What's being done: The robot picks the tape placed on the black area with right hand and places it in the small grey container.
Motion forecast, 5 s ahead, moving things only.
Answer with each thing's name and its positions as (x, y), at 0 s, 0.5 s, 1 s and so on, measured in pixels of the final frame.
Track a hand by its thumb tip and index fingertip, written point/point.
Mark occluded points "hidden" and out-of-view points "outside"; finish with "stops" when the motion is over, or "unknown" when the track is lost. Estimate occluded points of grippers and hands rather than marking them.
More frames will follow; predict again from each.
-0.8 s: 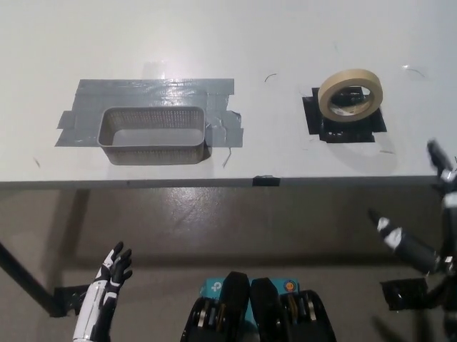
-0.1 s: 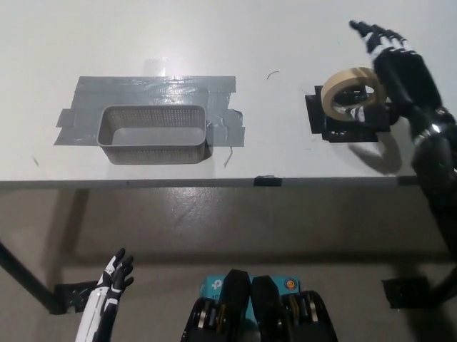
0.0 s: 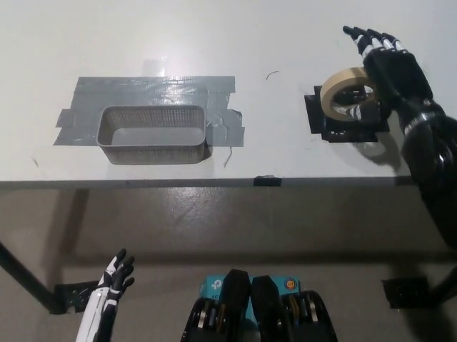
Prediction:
beige masking tape roll: (352, 94) (352, 94) (352, 94) (352, 94) (354, 95) (356, 75) (268, 55) (209, 87) (164, 113) (174, 114) (173, 104)
left robot hand: (134, 279)/(125, 250) (135, 280)/(127, 251) (136, 281)/(131, 252) (138, 280)/(134, 252) (137, 279)/(134, 250) (136, 272)/(134, 245) (137, 273)/(135, 245) (149, 281)/(147, 251) (159, 289)/(157, 258) (159, 296)/(157, 266) (161, 295)/(160, 267)
right robot hand: (347, 112)/(344, 28) (358, 111)/(349, 37) (352, 108)/(340, 38) (357, 101)/(349, 39) (363, 94)/(364, 67) (354, 66)/(348, 32) (267, 45)/(260, 18) (206, 77)/(196, 51) (160, 102)/(150, 77) (175, 102)/(166, 76) (171, 93)/(161, 68)

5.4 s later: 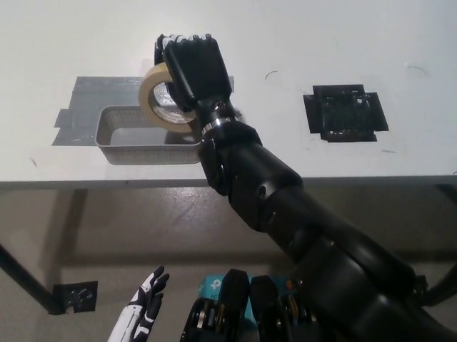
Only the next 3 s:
beige masking tape roll: (172, 97) (173, 112) (172, 115) (164, 116) (156, 119) (150, 119) (148, 118)
left robot hand: (162, 294)/(163, 267) (165, 291)/(165, 264) (167, 289)/(168, 262) (165, 286)/(166, 259) (160, 283)/(161, 256) (150, 284)/(148, 256) (141, 292)/(137, 264)
right robot hand: (169, 87)/(157, 63) (167, 114)/(161, 67) (162, 134)/(175, 76) (213, 153)/(233, 84) (280, 217)/(307, 147) (321, 313)/(355, 246) (318, 324)/(356, 266)

